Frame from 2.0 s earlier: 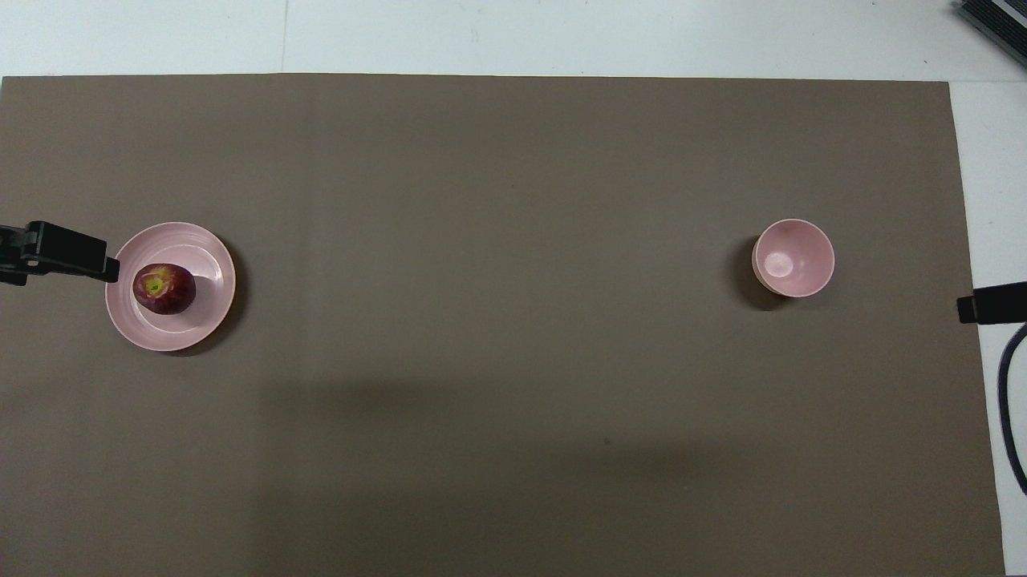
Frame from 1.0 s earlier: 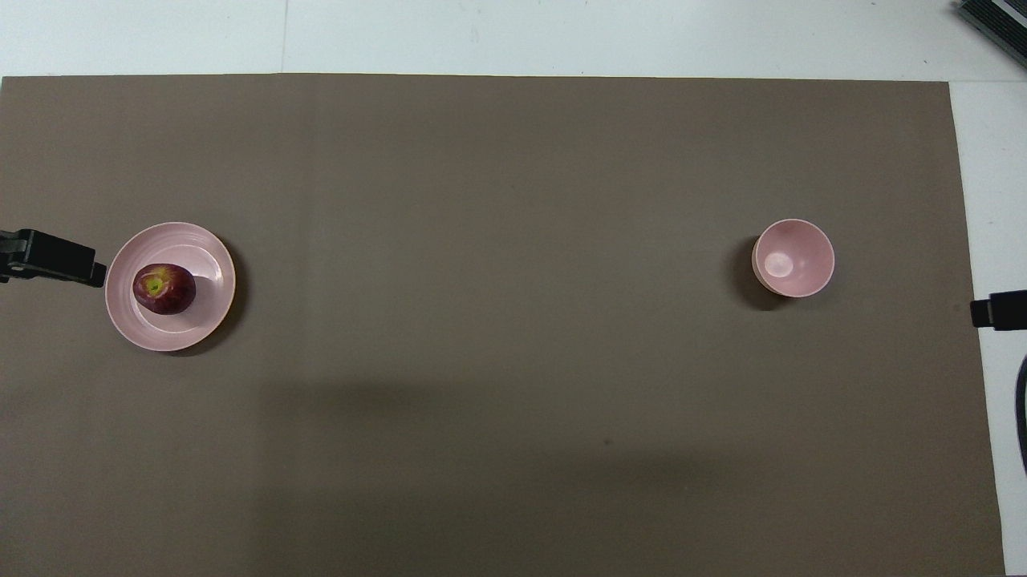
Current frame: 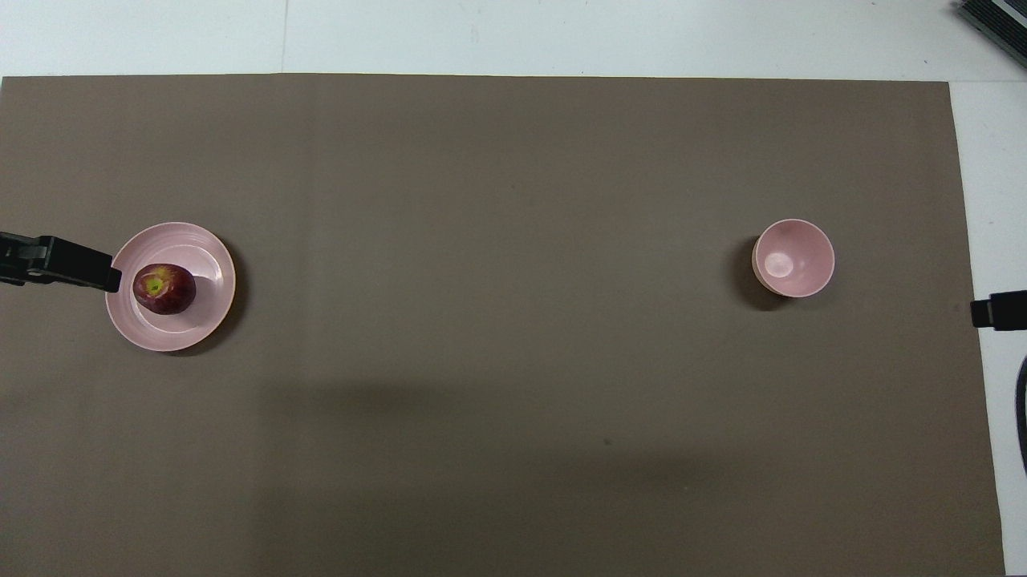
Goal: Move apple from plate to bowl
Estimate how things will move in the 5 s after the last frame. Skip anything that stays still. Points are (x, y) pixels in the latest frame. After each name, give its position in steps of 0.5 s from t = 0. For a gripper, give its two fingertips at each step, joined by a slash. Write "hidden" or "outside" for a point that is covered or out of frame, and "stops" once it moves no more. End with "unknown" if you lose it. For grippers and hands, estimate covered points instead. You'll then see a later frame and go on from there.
dark red apple: (164, 288) (164, 288) (164, 288) (164, 288) (164, 288) (164, 288) (154, 276) (215, 259) (316, 280) (406, 323) (479, 352)
robot's left gripper: (110, 279)/(20, 274) (111, 294)/(33, 280) (120, 295)/(51, 276) (158, 294)/(97, 277) (187, 291)/(132, 274) (191, 297)/(146, 283) (184, 284)/(138, 276) (237, 256)/(185, 259) (357, 270)/(307, 289) (433, 304)/(387, 337) (508, 326)/(467, 376)
robot's right gripper: outside/(982, 314) outside/(983, 313) outside/(987, 310) outside/(958, 327) outside/(941, 329) outside/(938, 330) outside/(937, 331) outside/(943, 344) (1014, 341)/(928, 344) (953, 348)/(882, 348) (842, 340)/(793, 335)

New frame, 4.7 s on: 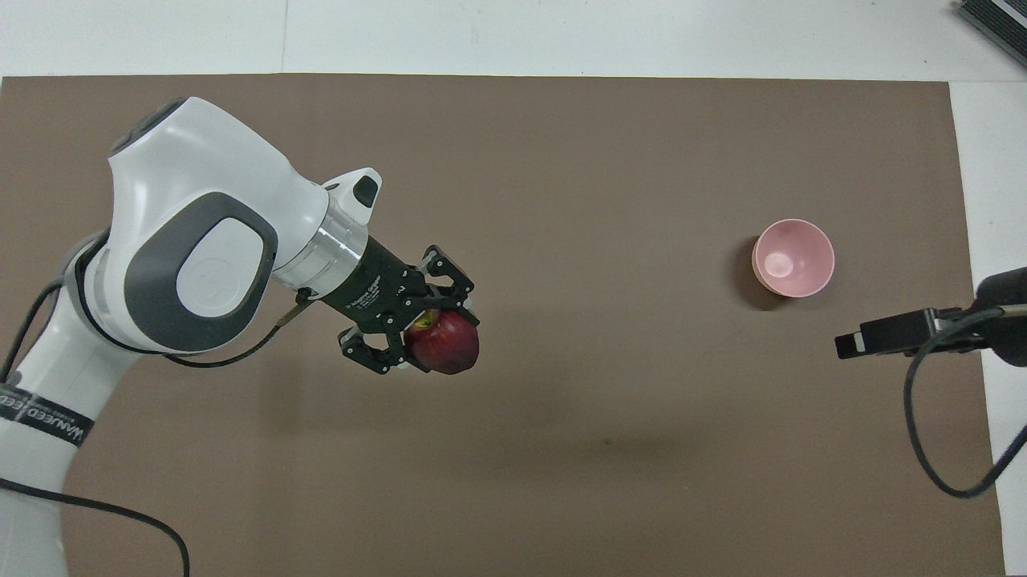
dark red apple: (443, 341) (511, 362) (573, 376) (615, 368) (663, 384) (687, 385) (705, 381) (718, 384) (729, 390) (744, 398) (747, 396)
robot's left gripper: (472, 320)/(428, 362) (540, 339)/(500, 390) (603, 356)/(565, 412) (638, 332)/(607, 395) (688, 355)/(658, 418) (715, 358)/(689, 417) (722, 354)/(700, 413) (740, 358)/(717, 419) (738, 352)/(716, 413) (765, 373)/(742, 436) (764, 368)/(742, 431)
robot's right gripper: (902, 347)/(840, 347) (811, 344)/(769, 335) (749, 365)/(726, 344) (743, 382)/(732, 348) (734, 390)/(727, 354) (732, 401)/(725, 366) (731, 406)/(723, 371) (735, 396)/(724, 362) (733, 404)/(722, 371) (732, 407)/(720, 374) (728, 417)/(716, 389)

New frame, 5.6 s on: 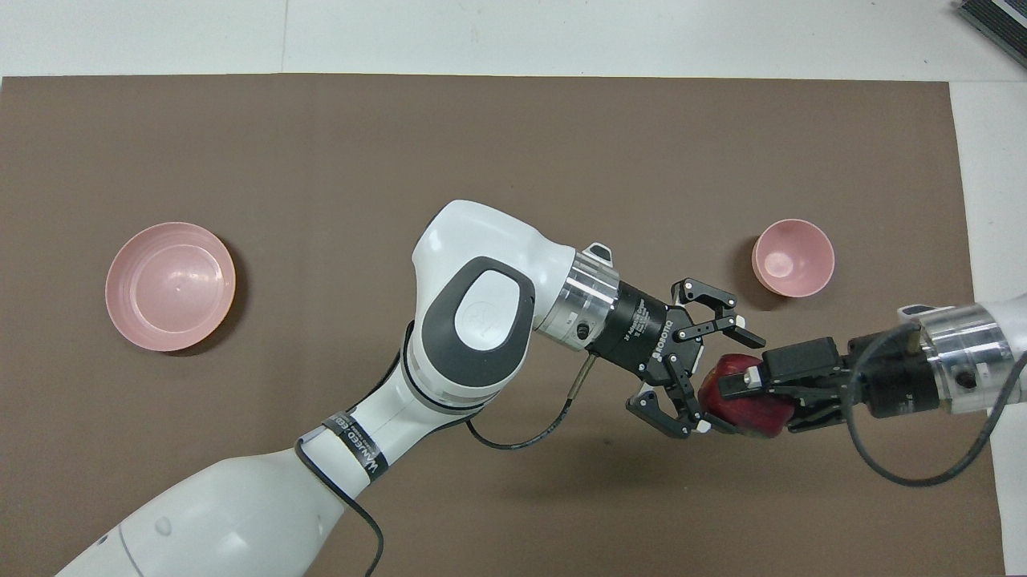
dark red apple: (749, 396) (778, 371) (803, 321) (805, 276) (805, 260) (801, 255) (795, 252) stops
robot's left gripper: (760, 345)/(734, 425) (645, 267)/(620, 340) (541, 219)/(513, 286) (474, 223)/(434, 277) (378, 194)/(321, 222) (269, 166)/(200, 180) (222, 172)/(148, 187) (209, 177)/(131, 191) (166, 187)/(83, 193) (98, 226)/(0, 222) (78, 269)/outside
robot's right gripper: (733, 416)/(718, 389) (776, 391)/(749, 373) (816, 336)/(772, 328) (822, 274)/(774, 279) (832, 266)/(786, 273) (823, 258)/(778, 265) (820, 260)/(775, 267) (827, 257)/(773, 265) (840, 247)/(784, 256) (901, 259)/(834, 265) (990, 281)/(909, 286)

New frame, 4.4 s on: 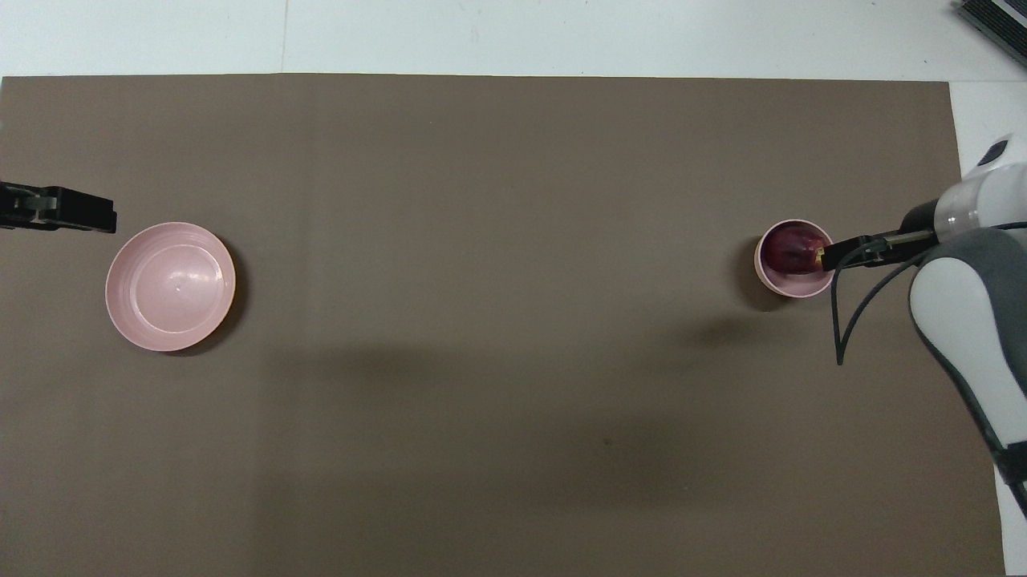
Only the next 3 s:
robot's left gripper: (108, 219)/(13, 216) (77, 266)/outside (68, 273)/outside (86, 276)/outside stops
robot's right gripper: (893, 255)/(828, 263) (979, 280)/(900, 284) outside/(970, 298) outside/(976, 301) outside/(959, 297) stops

